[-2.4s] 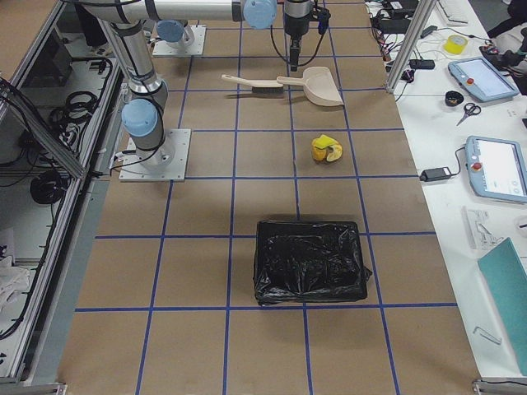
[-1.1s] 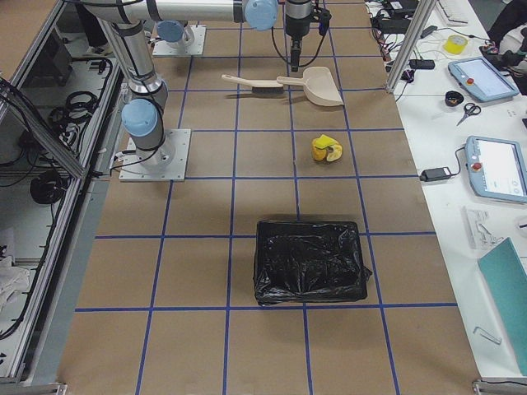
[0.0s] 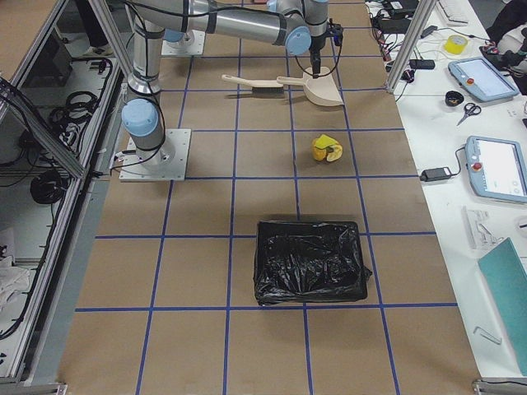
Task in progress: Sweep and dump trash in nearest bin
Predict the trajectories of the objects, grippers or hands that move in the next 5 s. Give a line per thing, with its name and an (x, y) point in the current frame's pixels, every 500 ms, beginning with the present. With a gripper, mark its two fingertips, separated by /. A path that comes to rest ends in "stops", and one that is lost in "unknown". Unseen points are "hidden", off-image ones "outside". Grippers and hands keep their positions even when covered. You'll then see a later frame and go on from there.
beige dustpan: (319, 86) (319, 86) (319, 86) (319, 86) (319, 85) (319, 85) (324, 87) (336, 93) (349, 98) (346, 117) (340, 135)
robot's left gripper: outside outside outside outside/(260, 5) (256, 7)/(254, 16) (250, 20)/(248, 30) (243, 37)/(241, 48) (238, 46)/(237, 57) (237, 57)/(236, 69) (235, 68)/(233, 79) (230, 74)/(228, 85)
robot's right gripper: (313, 63)/(315, 78) (300, 64)/(304, 78) (288, 75)/(293, 87) (286, 79)/(291, 90) (286, 79)/(291, 89) (287, 81)/(290, 87) (290, 81)/(292, 86) (306, 82)/(308, 87) (312, 99)/(317, 104) (313, 126)/(320, 131) (306, 150)/(314, 155)

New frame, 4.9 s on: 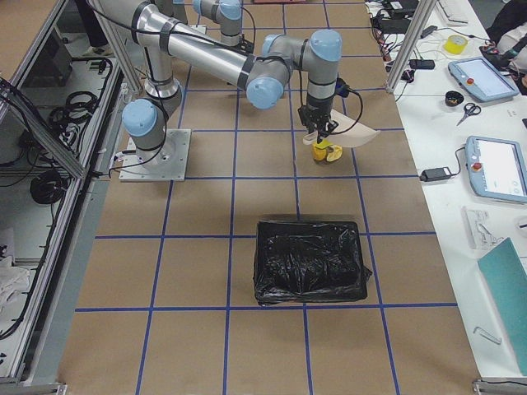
beige dustpan: (344, 131) (328, 146) (320, 162) (326, 179) (323, 182) (322, 182) (321, 182) (321, 182) (321, 179) (322, 176) (322, 174)
beige hand brush with black bristles: hidden hidden (262, 82) (274, 77) (297, 76) hidden hidden hidden hidden hidden hidden
robot's left gripper: (231, 72)/(229, 84) (229, 77)/(228, 84) (231, 78)/(230, 82) (247, 70)/(247, 74) (269, 75)/(270, 79) (291, 94)/(293, 98) (300, 110)/(301, 114) (298, 120)/(299, 124) (293, 122)/(294, 126) (289, 127)/(290, 131) (290, 134)/(291, 138)
robot's right gripper: (309, 143)/(317, 148) (301, 167)/(311, 170) (306, 189)/(316, 191) (314, 203)/(324, 205) (314, 203)/(324, 204) (312, 204)/(321, 204) (317, 209)/(327, 209) (322, 205)/(331, 205) (324, 197)/(333, 197) stops

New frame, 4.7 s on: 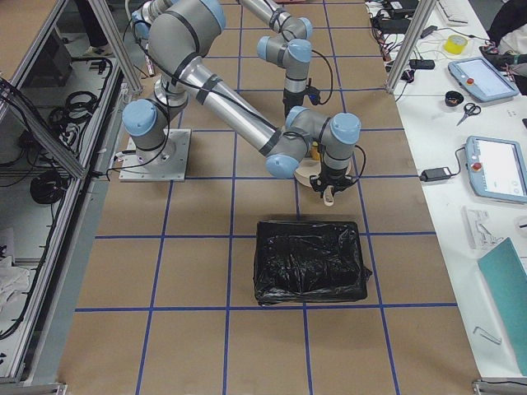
beige dustpan: (322, 174) (322, 174) (322, 174) (322, 173) (322, 173) (322, 172) (322, 170) (322, 168) (323, 165) (324, 158) (328, 146)
beige hand brush with black bristles: hidden hidden hidden hidden hidden hidden (339, 129) (340, 121) (341, 111) (330, 100) (302, 86)
orange bread roll: (318, 151) (314, 159) (311, 162) (310, 163) (309, 164) (308, 163) (308, 162) (308, 160) (308, 158) (310, 152) (315, 142)
yellow sponge piece: hidden (322, 159) (321, 161) (320, 166) (319, 169) (318, 168) (317, 167) (317, 166) (317, 165) (317, 164) hidden
robot's left gripper: (289, 130)/(290, 133) (289, 138)/(291, 141) (288, 145)/(290, 148) (286, 129)/(287, 132) (298, 121)/(299, 125) (306, 131)/(306, 134) (306, 136)/(307, 139) (297, 142)/(299, 145) (299, 127)/(300, 131) (304, 91)/(305, 94) (275, 69)/(275, 73)
robot's right gripper: (322, 196)/(331, 196) (322, 196)/(331, 196) (321, 197)/(330, 197) (321, 196)/(330, 196) (320, 196)/(329, 196) (320, 194)/(328, 194) (320, 193)/(329, 192) (320, 193)/(329, 192) (320, 193)/(329, 193) (317, 188)/(326, 189) (313, 179)/(322, 181)

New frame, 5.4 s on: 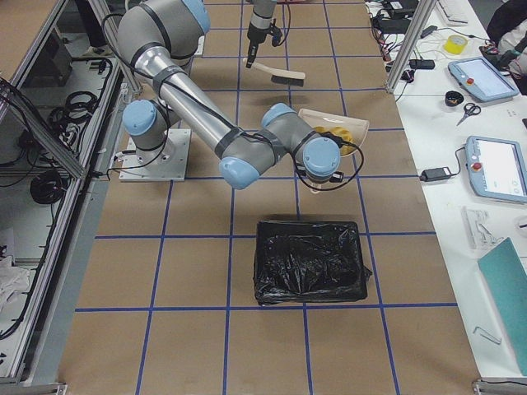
beige dustpan: (332, 137) (322, 165) (311, 193) (301, 221) (296, 236) (291, 250) (289, 260) (294, 264) (305, 264) (318, 257) (339, 201)
beige hand brush with black bristles: (279, 74) (274, 75) (268, 77) (263, 78) (260, 80) (258, 81) stops
orange bread roll: (319, 133) (304, 161) (290, 189) (276, 217) (270, 222) (265, 227) (265, 233) (269, 238) (272, 241) (275, 244) (276, 244)
yellow sponge piece: hidden hidden hidden hidden hidden hidden (269, 247) hidden hidden hidden (286, 263)
pale croissant: (340, 135) (332, 163) (324, 190) (316, 218) (310, 234) (304, 249) (302, 258) (304, 259) hidden hidden (312, 257)
robot's left gripper: (246, 62)/(245, 66) (233, 64)/(232, 68) (231, 67)/(230, 71) (233, 67)/(232, 70) (231, 69)/(230, 72) (231, 70)/(230, 74) (233, 68)/(231, 75) (252, 49)/(249, 61) (281, 11)/(281, 23) outside/(293, 2) outside
robot's right gripper: (313, 178)/(323, 180) (308, 199)/(319, 201) (297, 232)/(309, 233) (284, 261)/(297, 262) (283, 287)/(296, 289) (276, 298)/(289, 301) (272, 298)/(286, 301) (278, 303)/(292, 305) (289, 303)/(304, 305) (304, 284)/(320, 285) (327, 225)/(341, 226)

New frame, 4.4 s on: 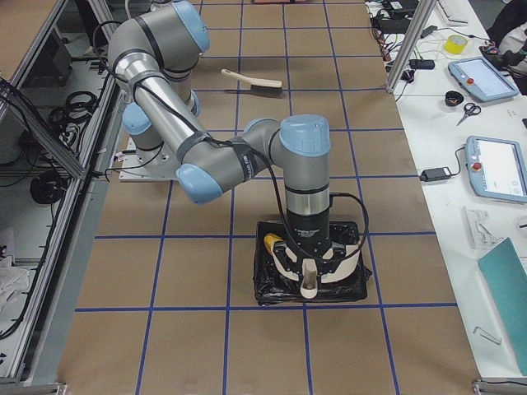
beige dustpan: (315, 264) (337, 208) (356, 171) (366, 131) (365, 91) (347, 78) (333, 77) (322, 81) stops
robot's left gripper: outside/(293, 4) outside outside outside outside outside outside outside outside/(285, 2) outside/(285, 2) outside
robot's right gripper: (301, 290)/(316, 291) (325, 232)/(339, 234) (338, 175)/(349, 178) (341, 129)/(349, 133) (329, 88)/(334, 93) (314, 70)/(316, 75) (302, 67)/(303, 72) (293, 71)/(294, 75) (285, 73)/(287, 78) stops

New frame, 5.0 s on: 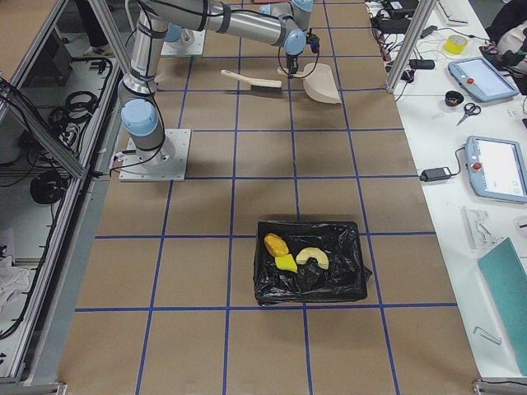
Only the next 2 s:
robot's right gripper: (288, 74)/(289, 79) (291, 67)/(293, 78) (296, 62)/(299, 75) (305, 64)/(308, 79) (298, 61)/(303, 77)

